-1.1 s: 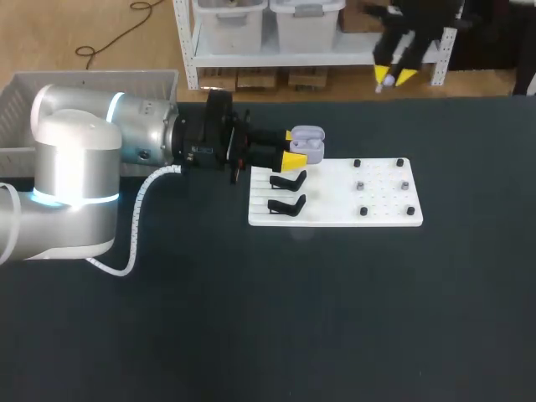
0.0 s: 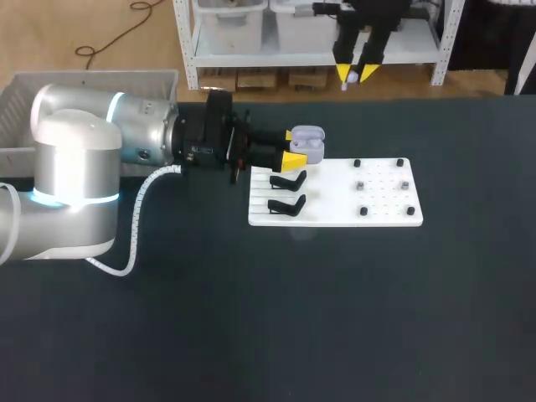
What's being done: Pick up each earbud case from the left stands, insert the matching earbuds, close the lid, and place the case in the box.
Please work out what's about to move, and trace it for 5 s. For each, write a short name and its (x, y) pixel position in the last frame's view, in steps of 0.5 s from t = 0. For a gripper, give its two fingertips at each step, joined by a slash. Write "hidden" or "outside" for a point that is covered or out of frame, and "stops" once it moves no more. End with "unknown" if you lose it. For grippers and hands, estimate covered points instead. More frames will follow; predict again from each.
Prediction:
lavender earbud: (350, 79) (315, 104) (302, 124) (301, 132) (301, 135) (300, 137) (301, 138) (301, 141) (301, 144) (301, 144) hidden
robot's right gripper: (347, 80)/(359, 81) (308, 104)/(320, 103) (297, 131)/(308, 129) (295, 134)/(305, 132) (296, 136)/(306, 134) (295, 138)/(305, 136) (297, 139)/(307, 136) (296, 142)/(306, 139) (280, 122)/(324, 114) (320, 106)/(376, 114) (312, 127)/(368, 131)

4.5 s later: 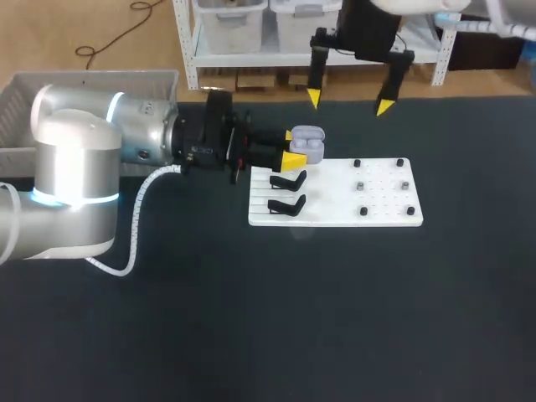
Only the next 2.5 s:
lavender earbud case: (307, 146) (307, 146) (306, 147) (287, 133) (221, 100) (164, 83)
robot's left gripper: (307, 147)/(306, 157) (307, 147)/(306, 157) (307, 147)/(306, 157) (292, 132)/(292, 141) (228, 97)/(231, 104) (119, 93)/(127, 99)
robot's right gripper: (320, 106)/(376, 114) (312, 127)/(368, 131) (310, 129)/(368, 132) (335, 57)/(398, 61) (356, 68)/(419, 77) (357, 69)/(421, 78)

